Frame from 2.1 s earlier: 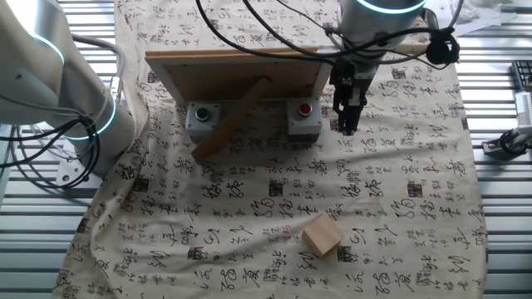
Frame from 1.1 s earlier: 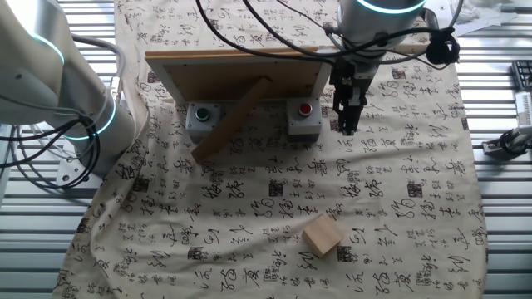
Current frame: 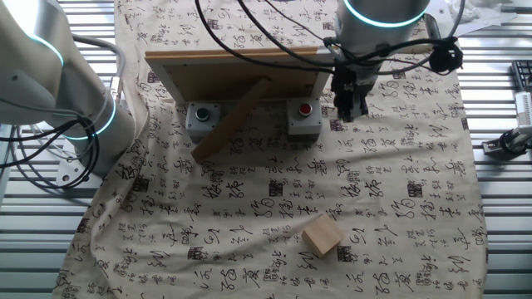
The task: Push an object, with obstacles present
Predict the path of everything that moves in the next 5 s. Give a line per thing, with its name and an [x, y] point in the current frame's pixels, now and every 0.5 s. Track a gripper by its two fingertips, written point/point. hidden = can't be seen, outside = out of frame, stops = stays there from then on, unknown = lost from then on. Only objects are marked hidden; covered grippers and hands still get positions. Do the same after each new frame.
gripper: [340, 99]/[343, 116] [341, 107]/[341, 107] [341, 108]/[341, 108] [339, 130]/[339, 130] [334, 152]/[334, 152] [329, 169]/[329, 169] [330, 173]/[330, 173] stops

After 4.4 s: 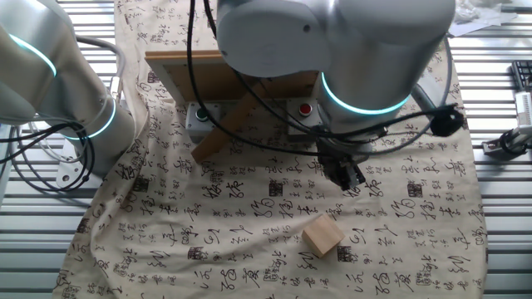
gripper: [331, 174]/[331, 174] [331, 175]/[331, 175] [330, 174]/[330, 174] [330, 174]/[330, 174] [330, 174]/[330, 174] [331, 175]/[331, 175] [331, 179]/[331, 179] [330, 218]/[330, 218] [313, 248]/[313, 248] [304, 247]/[304, 247] [301, 247]/[301, 247]

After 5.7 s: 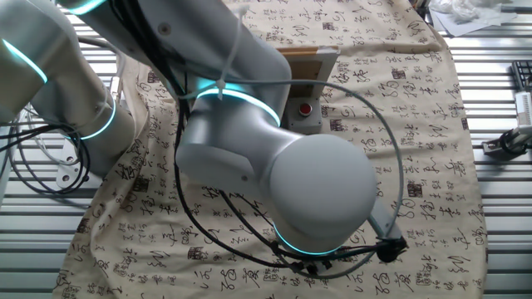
gripper: [302, 248]/[302, 248] [302, 249]/[302, 249] [307, 246]/[307, 246] [318, 238]/[318, 238] [333, 229]/[333, 229] [347, 217]/[347, 217] stops

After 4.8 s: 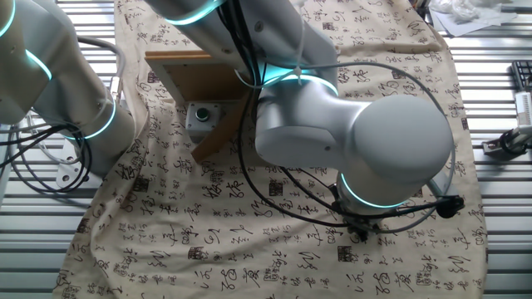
wooden cube: hidden hidden hidden hidden hidden hidden [373, 204] [379, 201] [384, 197] [389, 192] [394, 187]
gripper: [348, 217]/[348, 217] [348, 217]/[348, 217] [347, 217]/[347, 217] [348, 217]/[348, 217] [349, 217]/[349, 217] [363, 214]/[363, 214] [366, 212]/[366, 212] [378, 209]/[378, 209] [386, 205]/[386, 205] [396, 199]/[396, 199] [403, 192]/[403, 192]

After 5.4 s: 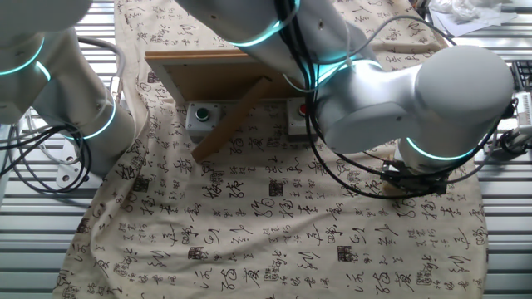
wooden cube: [398, 182] [399, 179] [400, 167] [398, 157] [397, 150] [396, 149] [397, 146] [398, 147] [398, 149] [398, 145] [396, 138]
gripper: [406, 188]/[406, 188] [407, 183]/[407, 183] [409, 175]/[409, 175] [412, 168]/[412, 168] [416, 161]/[416, 161] [416, 160]/[416, 160] [414, 158]/[414, 158] [408, 161]/[408, 161] [401, 163]/[401, 163] [396, 159]/[396, 159] [393, 152]/[393, 152]

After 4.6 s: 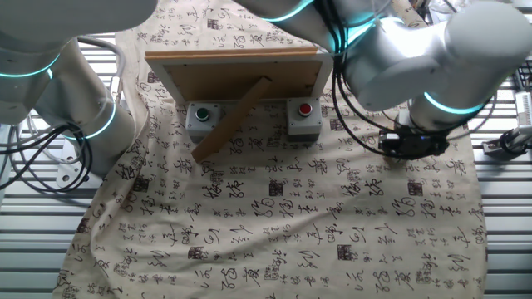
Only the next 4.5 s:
wooden cube: [398, 144] [396, 137] [396, 135] [396, 130] [396, 121] [397, 111] [398, 101] [400, 92] [402, 86] [402, 84]
gripper: [396, 157]/[396, 157] [393, 151]/[393, 151] [395, 148]/[395, 148] [394, 140]/[394, 140] [392, 129]/[392, 129] [392, 119]/[392, 119] [394, 111]/[394, 111] [394, 102]/[394, 102] [395, 92]/[395, 92] [393, 86]/[393, 86]

